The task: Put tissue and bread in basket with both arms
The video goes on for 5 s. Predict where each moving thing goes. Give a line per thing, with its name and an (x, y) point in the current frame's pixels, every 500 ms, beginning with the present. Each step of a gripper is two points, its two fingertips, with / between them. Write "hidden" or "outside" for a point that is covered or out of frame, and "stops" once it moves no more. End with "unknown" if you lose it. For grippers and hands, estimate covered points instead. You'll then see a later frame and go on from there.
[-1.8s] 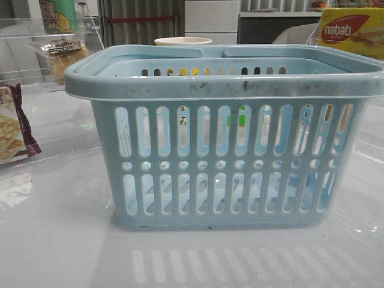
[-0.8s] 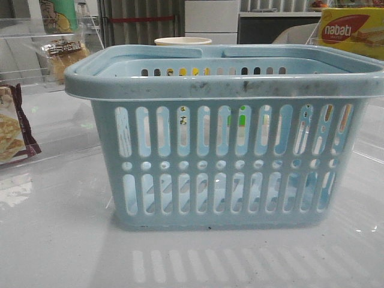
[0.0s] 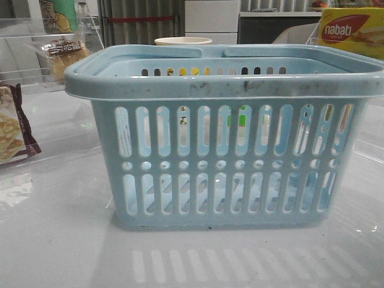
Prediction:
black tissue pack: hidden hidden hidden hidden hidden hidden hidden (259, 43) (261, 161) (287, 188) (287, 188)
right gripper: outside outside outside outside outside outside outside (245, 29)/(272, 28) (239, 54)/(282, 55) (268, 7)/(313, 9) outside

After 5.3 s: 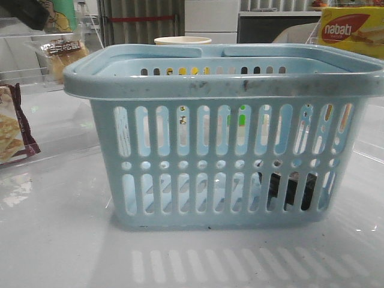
bread in clear wrapper: (65, 59) (65, 59) (65, 59) (65, 58) (71, 35) (81, 1) (173, 6) (189, 76) (172, 154) stops
left gripper: (47, 17)/(40, 28) (48, 17)/(44, 25) (63, 34)/(61, 48) (73, 46)/(67, 62) outside outside outside (186, 40)/(171, 39) (196, 68)/(166, 62) outside outside

